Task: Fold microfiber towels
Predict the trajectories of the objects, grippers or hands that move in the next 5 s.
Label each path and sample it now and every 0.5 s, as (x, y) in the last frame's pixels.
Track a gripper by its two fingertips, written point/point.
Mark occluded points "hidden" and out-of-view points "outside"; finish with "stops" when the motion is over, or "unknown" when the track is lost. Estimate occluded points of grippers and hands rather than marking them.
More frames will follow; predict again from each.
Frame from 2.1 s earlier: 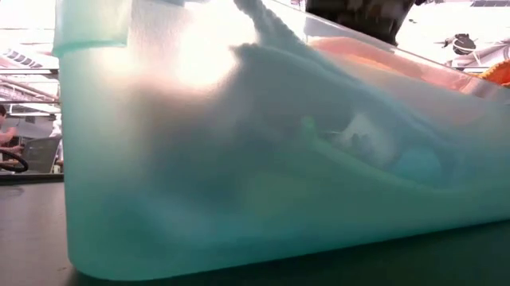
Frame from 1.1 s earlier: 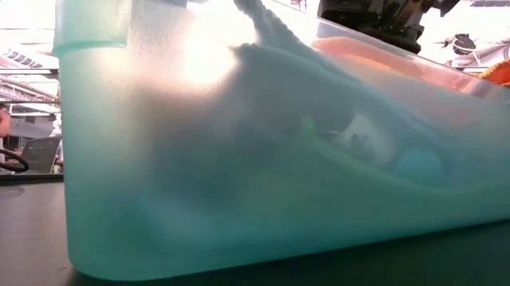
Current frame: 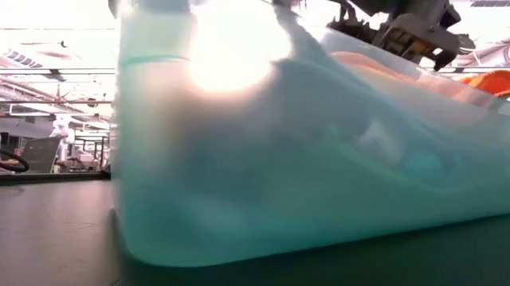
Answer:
translucent teal bin of towels: (319, 143) (327, 146) (327, 146) (327, 146) (327, 146) (303, 156) (257, 162) (259, 163) (259, 163) (260, 163) (267, 163)
left gripper: (186, 87)/(196, 72) (186, 87)/(196, 72) (186, 87)/(196, 72) (185, 87)/(195, 72) (185, 87)/(194, 72) (185, 87)/(194, 72) (185, 87)/(194, 72) (185, 87)/(194, 72) (166, 97)/(175, 87) (118, 118)/(128, 118) (129, 116)/(139, 115)
right gripper: (339, 126)/(351, 126) (339, 133)/(349, 133) (335, 133)/(345, 133) (334, 134)/(344, 134) (333, 135)/(343, 135) (325, 141)/(333, 141) (314, 145)/(322, 145) (314, 140)/(324, 138) (302, 111)/(307, 113) (300, 97)/(305, 101) (302, 90)/(306, 94)

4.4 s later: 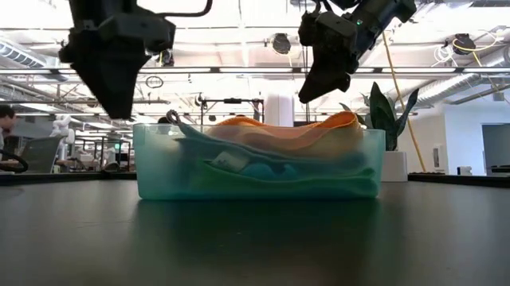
translucent teal bin of towels: (259, 163) (265, 163) (272, 163) stops
left gripper: (116, 118)/(126, 118) (126, 117)/(136, 116) (137, 115)/(147, 113) (138, 76)/(144, 73) (119, 77)/(124, 74) (119, 84)/(124, 81) (123, 90)/(127, 86) (122, 91)/(126, 86) (116, 112)/(120, 109) (120, 122)/(124, 117) (125, 123)/(128, 119)
right gripper: (300, 98)/(304, 102) (301, 91)/(306, 95) (303, 84)/(307, 88) (363, 36)/(367, 36) (396, 36)/(401, 36) (399, 32)/(404, 31) (403, 34)/(408, 34) (395, 1)/(398, 4) (391, 50)/(393, 54) (388, 56)/(389, 60) (387, 71)/(388, 75)

